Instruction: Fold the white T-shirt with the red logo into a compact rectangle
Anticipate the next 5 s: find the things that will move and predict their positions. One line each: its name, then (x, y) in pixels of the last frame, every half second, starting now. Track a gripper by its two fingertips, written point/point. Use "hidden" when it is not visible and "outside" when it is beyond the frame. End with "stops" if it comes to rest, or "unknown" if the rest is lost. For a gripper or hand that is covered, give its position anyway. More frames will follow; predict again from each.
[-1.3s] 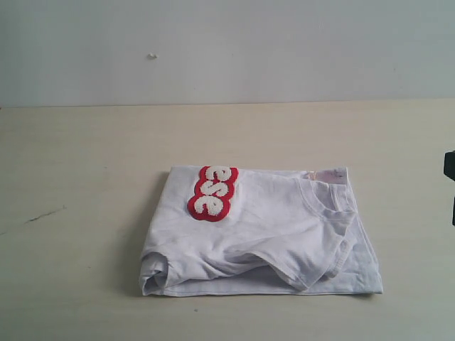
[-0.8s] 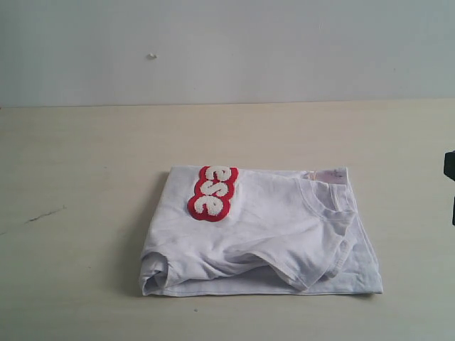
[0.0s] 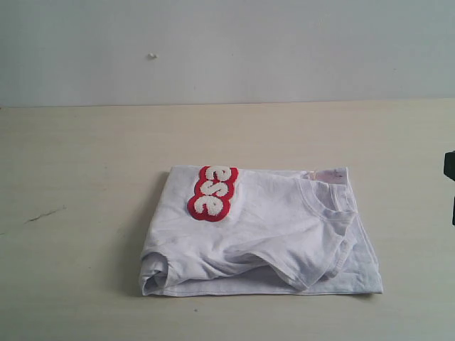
robot's right gripper: (448, 164)/(448, 164) (448, 164)/(448, 164) (448, 164)/(448, 164) (448, 164)/(448, 164) (448, 164)/(448, 164) (448, 164)/(448, 164) outside outside outside outside outside

